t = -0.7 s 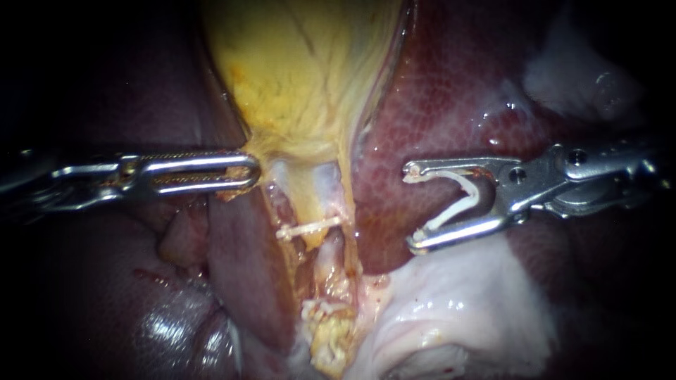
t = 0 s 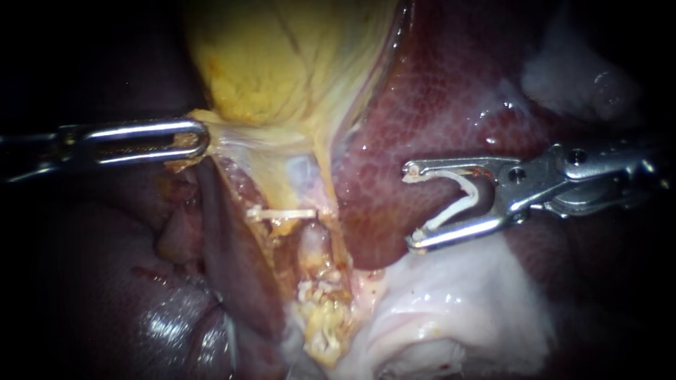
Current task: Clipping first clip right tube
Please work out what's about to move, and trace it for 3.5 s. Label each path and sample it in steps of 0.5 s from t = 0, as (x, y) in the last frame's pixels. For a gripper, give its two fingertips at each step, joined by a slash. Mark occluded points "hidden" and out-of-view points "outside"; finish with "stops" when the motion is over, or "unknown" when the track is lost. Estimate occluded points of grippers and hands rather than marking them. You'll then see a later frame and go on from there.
white surgical clip: (448, 202) (412, 221) (377, 239) (362, 258) (362, 276) (361, 294) (358, 298) (354, 298)
right gripper: (405, 171)/(409, 246) (373, 193)/(380, 260) (341, 216)/(351, 274) (328, 238)/(340, 291) (328, 260)/(342, 310) (328, 283)/(344, 329) (328, 291)/(341, 323) (328, 297)/(337, 311)

